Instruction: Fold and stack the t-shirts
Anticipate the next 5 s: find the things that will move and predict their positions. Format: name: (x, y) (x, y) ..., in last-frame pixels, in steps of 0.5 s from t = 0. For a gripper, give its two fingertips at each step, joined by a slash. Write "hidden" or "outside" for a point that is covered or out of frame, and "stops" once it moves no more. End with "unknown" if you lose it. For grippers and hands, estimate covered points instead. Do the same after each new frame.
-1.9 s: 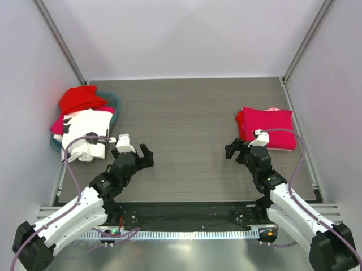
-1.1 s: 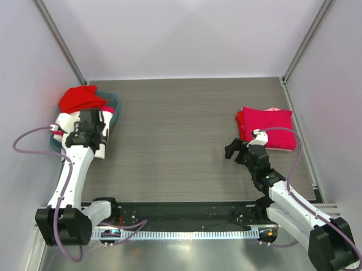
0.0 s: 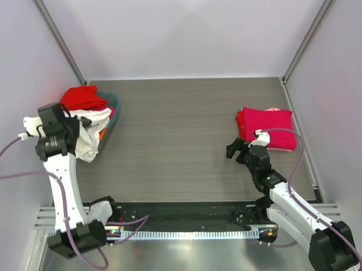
white t-shirt with robot arm print: (86, 132) (144, 123) (178, 97) (175, 132) (173, 145) (173, 145) (173, 145) (173, 145) (172, 145) (167, 144) (166, 147)
robot's left gripper: (76, 121)/(76, 121) (137, 82)/(137, 82) (142, 83)/(142, 82) (136, 146)/(151, 134) (164, 137)/(183, 135) (174, 126)/(192, 129) (156, 120)/(174, 122) (156, 126)/(174, 125) (164, 129)/(167, 129) (156, 119)/(156, 119) (145, 139)/(145, 139)
robot's right gripper: (228, 147)/(245, 150) (227, 147)/(245, 151) (231, 144)/(248, 149) (232, 145)/(248, 149) (232, 148)/(240, 150) (231, 146)/(239, 148) (213, 137)/(219, 139) (206, 143)/(211, 144) (213, 139)/(213, 139) (211, 126)/(222, 130) (204, 131)/(214, 133)

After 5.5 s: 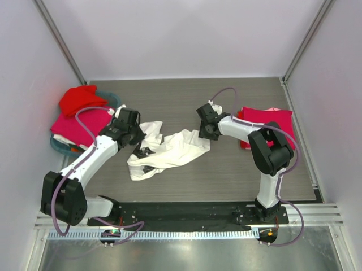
white t-shirt with robot arm print: (165, 150) (172, 143) (180, 136) (187, 129) (187, 129) (187, 129) (187, 129) (187, 129) (187, 130) (179, 138) (176, 140)
robot's left gripper: (143, 137)/(143, 137) (127, 122)/(127, 121) (111, 146)/(123, 131) (118, 153)/(131, 139) (135, 149)/(142, 142) (141, 154)/(145, 149) (142, 148)/(143, 148) (145, 144)/(145, 144) (126, 143)/(126, 143) (114, 139)/(114, 139) (116, 140)/(116, 140)
robot's right gripper: (203, 137)/(211, 138) (204, 113)/(204, 113) (236, 118)/(237, 118) (232, 149)/(241, 155) (229, 148)/(238, 152) (226, 147)/(235, 151) (224, 147)/(233, 151) (226, 154)/(235, 158) (236, 158)/(245, 165) (237, 159)/(245, 165) (222, 119)/(228, 123)

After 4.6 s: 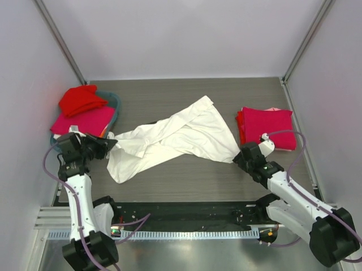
white t-shirt with robot arm print: (176, 140) (176, 140) (176, 140) (176, 140) (175, 137) (174, 135) (179, 134) (177, 142) (176, 127) (178, 57) (179, 100)
robot's left gripper: (116, 140)/(116, 140) (116, 140)/(116, 140) (113, 134)/(113, 134) (114, 134)/(114, 134) (112, 131)/(112, 131) (93, 87)/(93, 87) (71, 55)/(71, 55) (79, 54)/(79, 54) (114, 57)/(114, 56) (86, 4)/(86, 4) (123, 111)/(123, 111)
robot's right gripper: (236, 158)/(244, 164) (220, 114)/(226, 118) (212, 104)/(217, 108) (209, 101)/(212, 103) (216, 104)/(216, 104) (236, 75)/(236, 75) (293, 83)/(293, 83) (291, 87)/(291, 87) (242, 70)/(242, 70) (265, 25)/(265, 25) (235, 123)/(235, 123)

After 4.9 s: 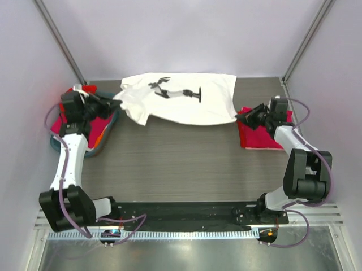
white t-shirt with robot arm print: (179, 98) (180, 110) (179, 116) (178, 116) (181, 116) (184, 118) (180, 117) (174, 115) (180, 117) (184, 122) (185, 125)
stack of folded red and pink t-shirts: (266, 129) (266, 129) (266, 129) (266, 129) (272, 128) (278, 128) stops
robot's left gripper: (121, 102)/(121, 101) (124, 138)/(124, 138) (118, 143)/(118, 143) (121, 143)/(121, 143) (136, 144)/(136, 144) (132, 146)/(132, 146) (120, 141)/(120, 141) (130, 136)/(130, 136) (129, 143)/(129, 143) (129, 154)/(129, 154) (127, 153)/(127, 153)
robot's right gripper: (236, 117)/(236, 117) (235, 148)/(235, 148) (239, 155)/(239, 155) (239, 139)/(239, 139) (249, 138)/(249, 138) (243, 142)/(243, 142) (230, 136)/(231, 136) (222, 108)/(222, 108) (237, 145)/(237, 145) (244, 164)/(244, 164) (251, 169)/(251, 169)

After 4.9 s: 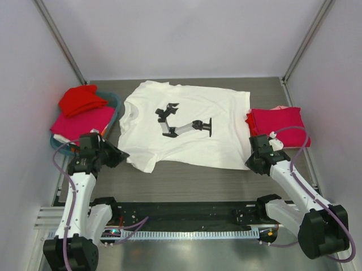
white t-shirt with robot arm print: (184, 125) (186, 126) (186, 122) (185, 117) stops
robot's left gripper: (128, 155)/(128, 155) (124, 148)/(124, 148) (124, 128)/(124, 128) (126, 107)/(126, 107) (133, 100)/(133, 100) (140, 95)/(140, 95) (144, 91)/(144, 91) (149, 90)/(149, 90) (150, 99)/(159, 90) (133, 114)/(145, 101) (128, 139)/(138, 125)
robot's right gripper: (250, 167)/(250, 167) (248, 171)/(249, 171) (246, 153)/(246, 153) (249, 136)/(249, 137) (249, 128)/(249, 128) (252, 128)/(252, 128) (251, 129)/(252, 129) (251, 128)/(251, 129) (248, 124)/(255, 130) (241, 144)/(247, 151) (247, 146)/(250, 151)

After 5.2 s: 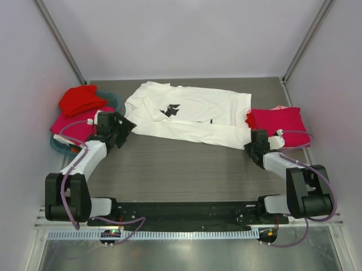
white t-shirt with robot arm print: (187, 115) (187, 115) (187, 115) (185, 116) (181, 120) (180, 126) (179, 132) (179, 137) stops
robot's left gripper: (126, 138)/(135, 125) (127, 136)/(132, 127) (129, 131)/(130, 128) (127, 129)/(127, 129) (119, 150)/(119, 150) (117, 136)/(117, 136) (119, 167)/(119, 167) (116, 169)/(116, 169) (115, 173)/(120, 162) (116, 136)/(128, 122) (126, 111)/(138, 99)
robot's right gripper: (248, 148)/(249, 148) (250, 148)/(250, 148) (249, 148)/(250, 148) (248, 146)/(248, 146) (248, 149)/(248, 149) (249, 126)/(249, 126) (249, 155)/(249, 155) (250, 162)/(250, 163) (249, 156)/(256, 163) (246, 120)/(255, 125) (235, 103)/(244, 108)

